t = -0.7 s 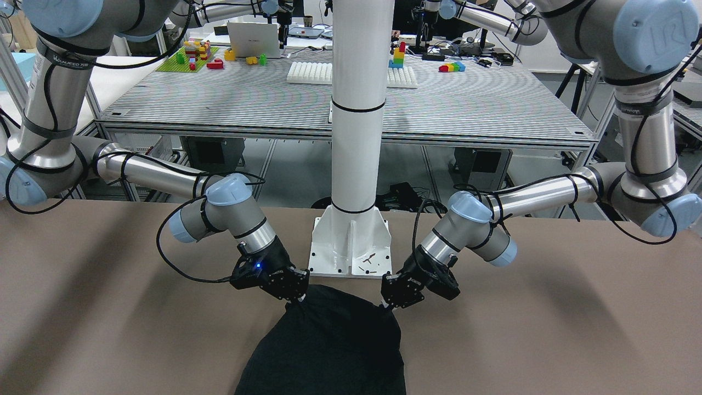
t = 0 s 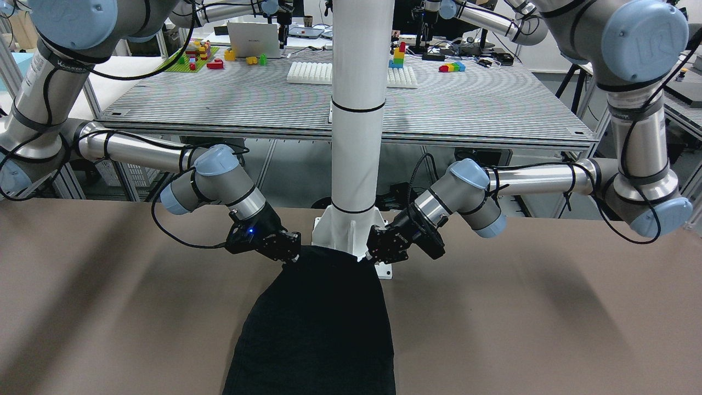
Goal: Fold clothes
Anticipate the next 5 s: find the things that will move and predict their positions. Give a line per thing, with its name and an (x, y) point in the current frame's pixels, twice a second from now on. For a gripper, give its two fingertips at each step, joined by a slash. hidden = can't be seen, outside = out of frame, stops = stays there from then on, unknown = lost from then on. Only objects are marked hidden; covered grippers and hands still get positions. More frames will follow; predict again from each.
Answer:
black garment: (318, 330) (318, 341) (317, 352) (310, 365) (306, 371) (305, 374) stops
left gripper: (293, 261)/(297, 259) (285, 291)/(290, 289) (278, 321)/(283, 318) (271, 344)/(276, 342) (265, 360)/(277, 358) (260, 372)/(282, 371) (255, 384)/(287, 383) outside outside outside outside
right gripper: (365, 258)/(369, 261) (373, 285)/(377, 288) (380, 313)/(385, 316) (379, 352)/(383, 355) outside outside outside outside outside outside outside

